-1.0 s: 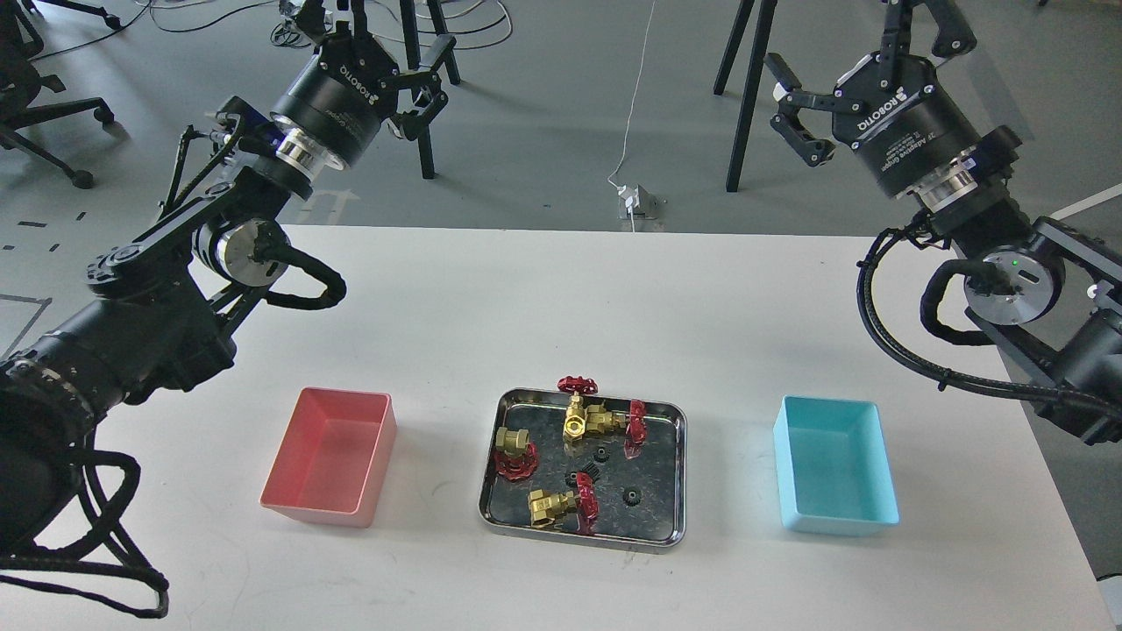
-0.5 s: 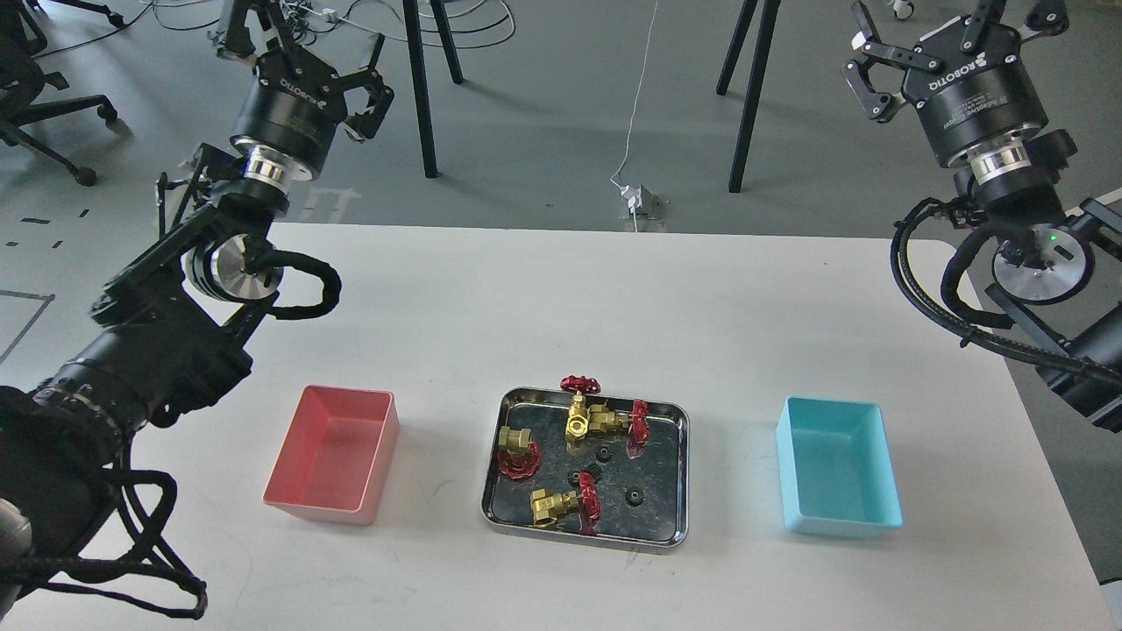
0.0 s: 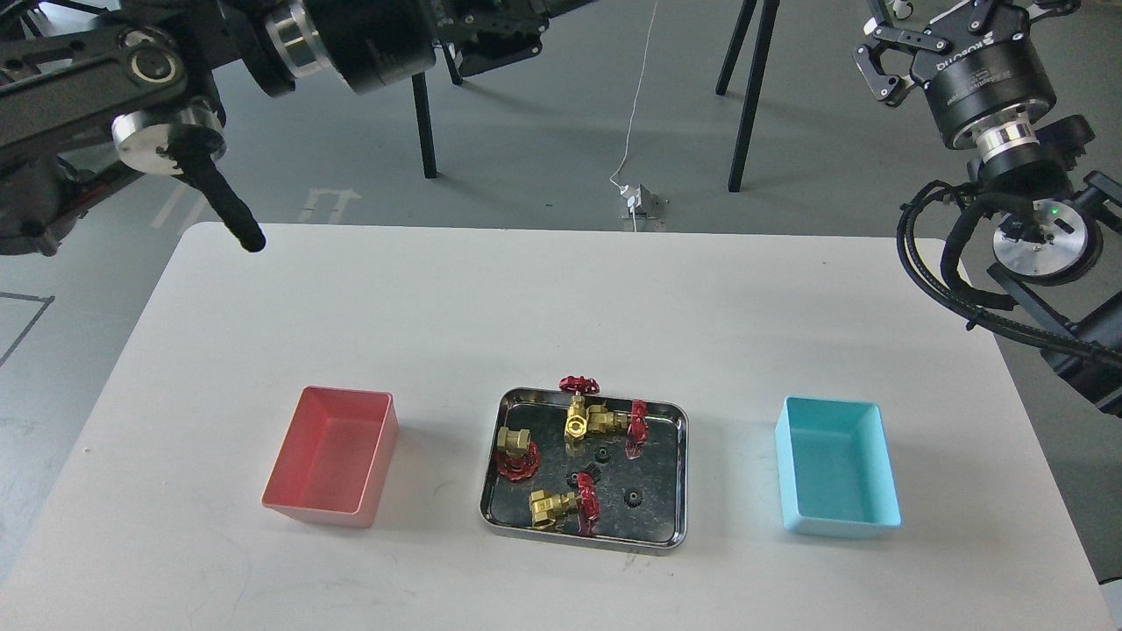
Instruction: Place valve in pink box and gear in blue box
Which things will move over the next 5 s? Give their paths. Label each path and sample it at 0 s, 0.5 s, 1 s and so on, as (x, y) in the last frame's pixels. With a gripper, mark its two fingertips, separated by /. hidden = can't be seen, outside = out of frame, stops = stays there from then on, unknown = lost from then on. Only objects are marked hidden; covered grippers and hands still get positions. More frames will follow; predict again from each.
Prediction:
brass valve with red handwheel: (515, 454) (515, 454) (515, 454) (515, 454) (515, 454) (512, 448) (443, 411) (373, 374) (333, 419) (323, 443) (340, 445)
robot's left gripper: outside (545, 415)/(519, 345) (534, 444)/(518, 384) (525, 465)/(511, 417) (507, 458)/(496, 419) (502, 451)/(500, 445) (514, 405)/(513, 400) (373, 365)/(370, 360) (293, 442)/(290, 437) (299, 454)/(293, 445) (339, 444)/(308, 402)
robot's right gripper: outside outside/(826, 1) outside/(818, 42) outside/(815, 63) (888, 2)/(813, 74) (888, 16)/(814, 86) outside/(827, 49) outside outside outside/(780, 7) outside/(782, 31)

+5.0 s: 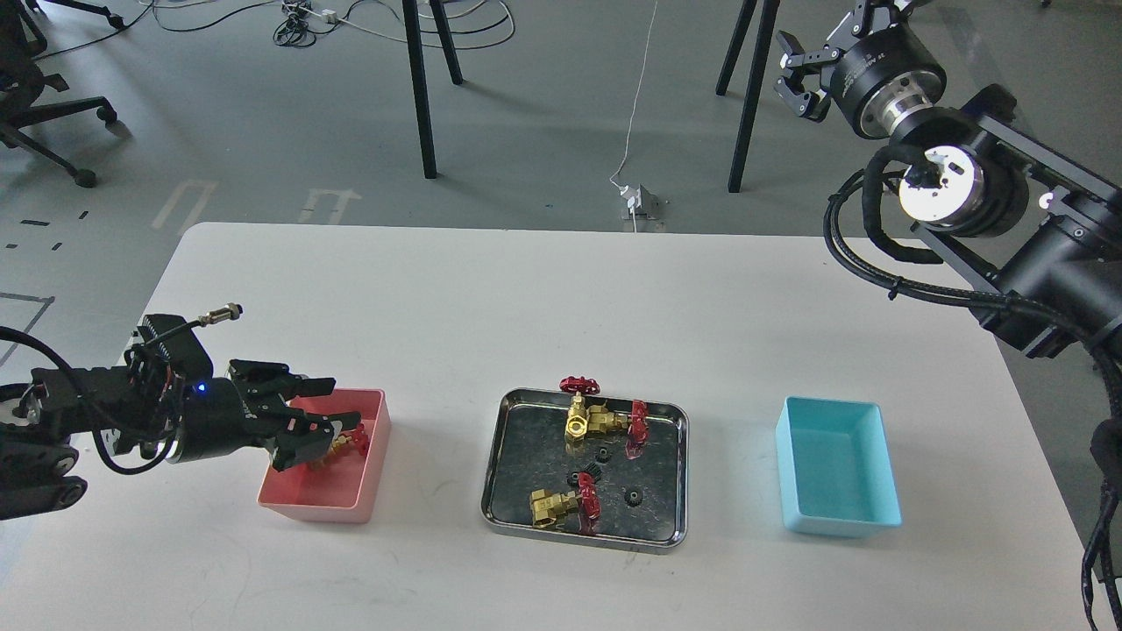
small black gear: (633, 496) (633, 496) (633, 496) hidden hidden hidden hidden (655, 493) (814, 383) (818, 446) (815, 511)
robot's left gripper: (345, 435)/(313, 394) (375, 155)/(346, 174) outside/(507, 1) outside/(494, 18) outside/(517, 42) outside/(521, 62) outside/(528, 73) outside/(529, 78) outside/(574, 83) (531, 3)/(587, 95) outside/(553, 81)
robot's right gripper: outside/(783, 31) (628, 141)/(676, 167) (669, 511)/(697, 451) (635, 504)/(649, 464) (620, 513)/(633, 478) (634, 516)/(644, 492) (632, 510)/(640, 492) (619, 462)/(620, 459) (842, 397)/(846, 395) (833, 443)/(888, 422) (850, 132)/(881, 180)

